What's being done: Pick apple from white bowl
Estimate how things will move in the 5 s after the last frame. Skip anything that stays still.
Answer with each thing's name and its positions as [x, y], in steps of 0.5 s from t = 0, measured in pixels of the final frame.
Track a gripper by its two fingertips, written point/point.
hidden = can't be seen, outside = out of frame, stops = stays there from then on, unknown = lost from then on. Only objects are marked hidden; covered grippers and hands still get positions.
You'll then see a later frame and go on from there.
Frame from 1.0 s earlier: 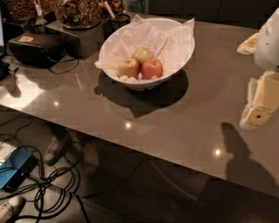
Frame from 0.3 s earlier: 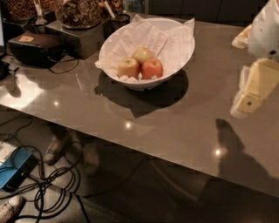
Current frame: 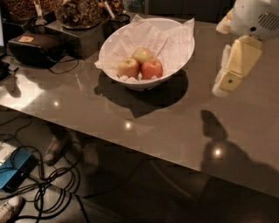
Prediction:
robot gripper: [218, 93]/[219, 29] [216, 91]/[220, 28] [196, 81]/[208, 24] [181, 74]/[195, 21] [170, 70]/[185, 20] [161, 68]/[177, 22] [154, 66]/[170, 25] [149, 66]/[164, 29] [146, 69]/[162, 34] [145, 71]/[160, 38] [144, 75]/[158, 43]

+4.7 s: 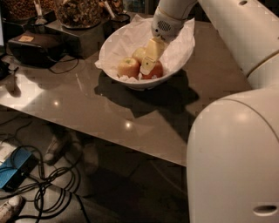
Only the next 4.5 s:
red apple: [152, 69] [152, 69] [152, 69] [152, 69] [152, 70] [151, 70] [150, 68] [153, 56] [149, 43] [145, 34]
robot gripper: [144, 72]/[159, 40] [144, 77]/[158, 45] [143, 79]/[157, 49] [144, 81]/[157, 52] [146, 81]/[155, 58] [147, 80]/[154, 62] [146, 77]/[153, 60] [149, 68]/[156, 48] [145, 56]/[153, 35] [142, 48]/[150, 27]

